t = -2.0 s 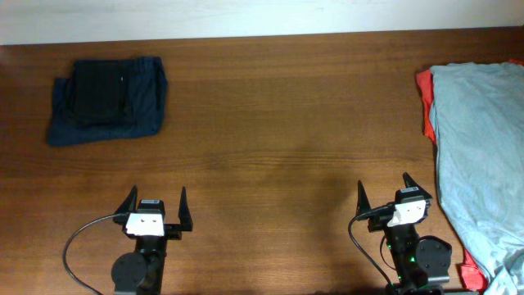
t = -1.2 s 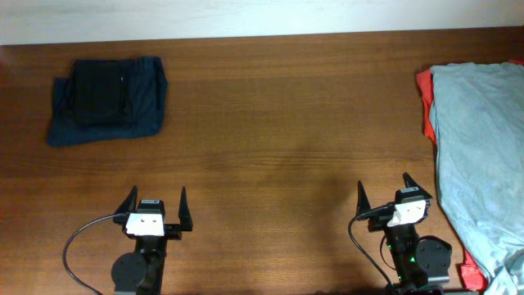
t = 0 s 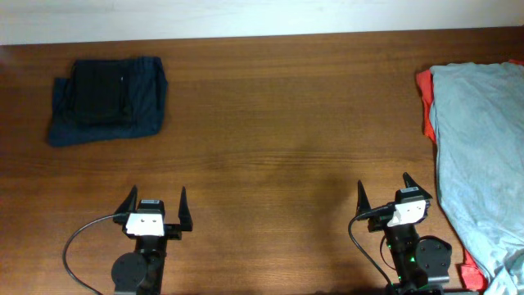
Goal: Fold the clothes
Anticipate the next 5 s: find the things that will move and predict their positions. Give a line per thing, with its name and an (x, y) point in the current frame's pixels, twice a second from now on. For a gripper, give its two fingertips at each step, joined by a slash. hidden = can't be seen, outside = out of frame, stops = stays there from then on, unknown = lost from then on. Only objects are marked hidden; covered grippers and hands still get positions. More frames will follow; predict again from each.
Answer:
robot's right gripper: (361, 182)/(404, 174) (361, 182)/(404, 174) (361, 182)/(404, 174) (361, 182)/(404, 174) (361, 182)/(404, 174) (361, 182)/(404, 174) (361, 182)/(404, 174) (361, 182)/(404, 174) (361, 182)/(404, 174) (361, 182)/(404, 174) (380, 180)/(425, 181)

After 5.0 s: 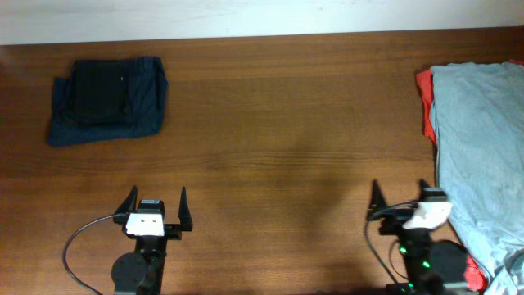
robot's right gripper: (374, 181)/(418, 180) (430, 152)/(485, 168) (427, 116)/(473, 131) (435, 106)/(474, 119) (443, 96)/(479, 106) (440, 88)/(468, 96) (440, 74)/(466, 80) (433, 81)/(457, 86) (432, 82)/(456, 87) (433, 84)/(450, 88) (443, 82)/(444, 82)

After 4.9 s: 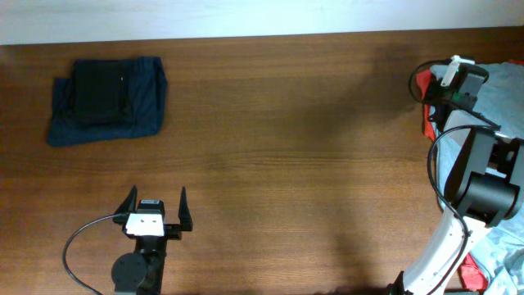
light blue shirt: (485, 162) (488, 161) (490, 158) (455, 168) (391, 159) (348, 159) (342, 160) stops
robot's left gripper: (136, 188)/(181, 188) (136, 188)/(181, 188) (136, 188)/(181, 188) (136, 188)/(181, 188) (136, 188)/(181, 188) (136, 188)/(181, 188) (136, 188)/(181, 188) (136, 188)/(181, 188) (166, 185)/(207, 197) (171, 157)/(210, 163) (197, 158)/(198, 158)
robot's right gripper: (442, 83)/(443, 83) (460, 63)/(460, 63) (475, 45)/(475, 45) (406, 27)/(406, 27) (265, 67)/(265, 67) (221, 91)/(221, 91) (226, 93)/(226, 93) stops

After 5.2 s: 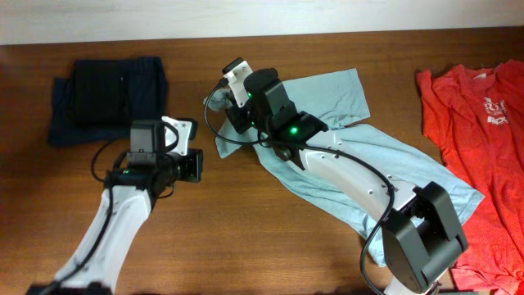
light blue shirt: (342, 160) (342, 160) (342, 160) (342, 160) (342, 160) (339, 161) (331, 163) (326, 164) stops
robot's left gripper: (200, 158)/(200, 158) (201, 149)/(214, 150) (218, 145)/(232, 149) (216, 144)/(230, 149) (220, 148)/(227, 151) (207, 160)/(207, 160) (178, 184)/(178, 184) (160, 164)/(172, 162) (170, 120)/(195, 117) (183, 109)/(206, 109) (188, 106)/(214, 108)
robot's right gripper: (230, 94)/(230, 94) (230, 94)/(230, 93) (230, 94)/(230, 94) (230, 94)/(231, 94) (230, 94)/(231, 94) (226, 98)/(235, 92) (220, 108)/(250, 89) (278, 105)/(315, 95) (370, 105)/(412, 110) (442, 132)/(485, 153) (448, 134)/(490, 157)

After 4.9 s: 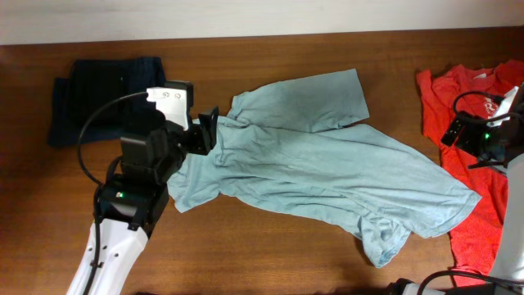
robot's left gripper: (187, 106)/(213, 108) (180, 128)/(204, 127) (173, 149)/(191, 147) (179, 161)/(184, 161) (182, 170)/(185, 170) (170, 178)/(173, 178) (147, 187)/(150, 186) (137, 174)/(137, 174) (197, 81)/(199, 81) (194, 114)/(203, 114) (179, 122)/(195, 120)

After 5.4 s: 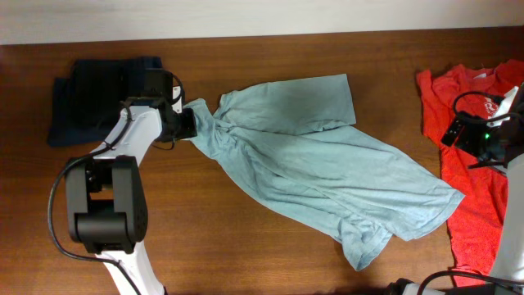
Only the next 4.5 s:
light blue shirt: (324, 164) (324, 164) (322, 164) (316, 165) (309, 166) (305, 166) stops
robot's left gripper: (178, 133)/(194, 129) (188, 130)/(188, 130) (182, 148)/(182, 148) (167, 185)/(167, 185) (167, 220)/(167, 220) (157, 232)/(166, 229) (151, 219)/(151, 219) (154, 192)/(154, 192) (159, 181)/(159, 181) (159, 195)/(159, 195)

